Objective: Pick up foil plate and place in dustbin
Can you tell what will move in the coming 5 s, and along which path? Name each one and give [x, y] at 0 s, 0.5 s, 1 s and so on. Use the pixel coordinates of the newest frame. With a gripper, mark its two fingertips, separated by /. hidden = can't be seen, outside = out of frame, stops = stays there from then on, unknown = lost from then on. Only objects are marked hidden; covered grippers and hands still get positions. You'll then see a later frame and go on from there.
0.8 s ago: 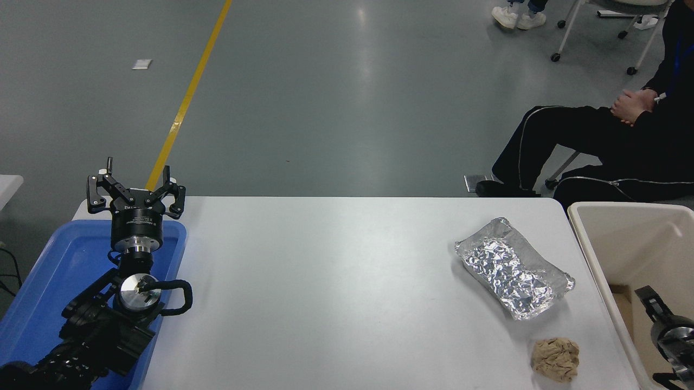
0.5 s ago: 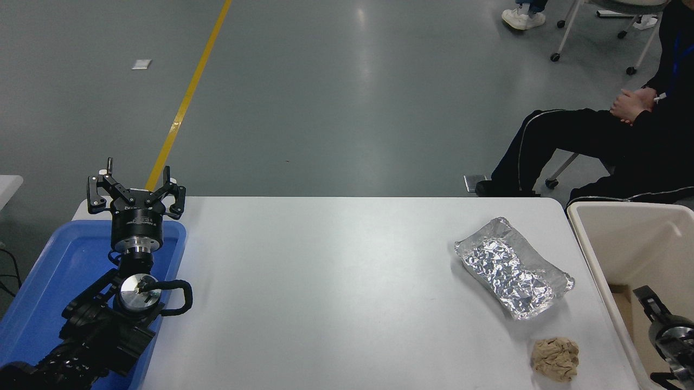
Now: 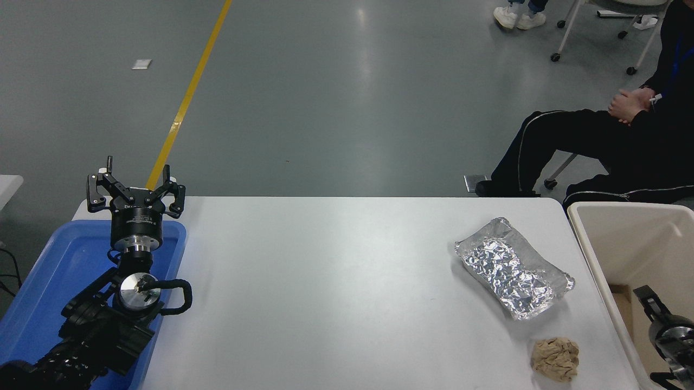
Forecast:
robot's right gripper: [648, 299]/[674, 339] [650, 295]/[674, 336] [623, 237]/[645, 275] [550, 182]/[588, 207] [505, 208]/[555, 217] [501, 200]/[560, 208] [504, 211]/[561, 222] [522, 250]/[569, 268] [552, 277]/[589, 304] [542, 300]/[570, 324] [546, 310]/[546, 310]

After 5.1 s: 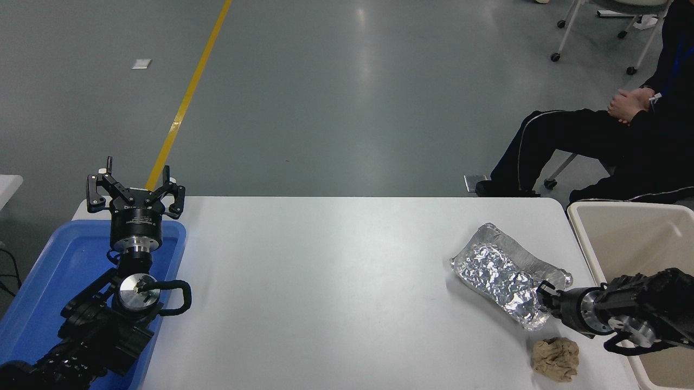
crumpled foil tray: [510, 276] [531, 257] [556, 259] [575, 240] [587, 246] [605, 247] [624, 244] [630, 252] [634, 260] hidden hidden
robot's right gripper: [546, 308]/[546, 308] [574, 283]/[574, 283] [613, 270]/[613, 270] [634, 245]/[634, 245] [641, 260]/[641, 260] [658, 263]/[658, 263] [667, 278]/[667, 278] [678, 288]/[679, 289] [674, 276]/outside [664, 212]/[688, 250] [587, 193]/[622, 222]

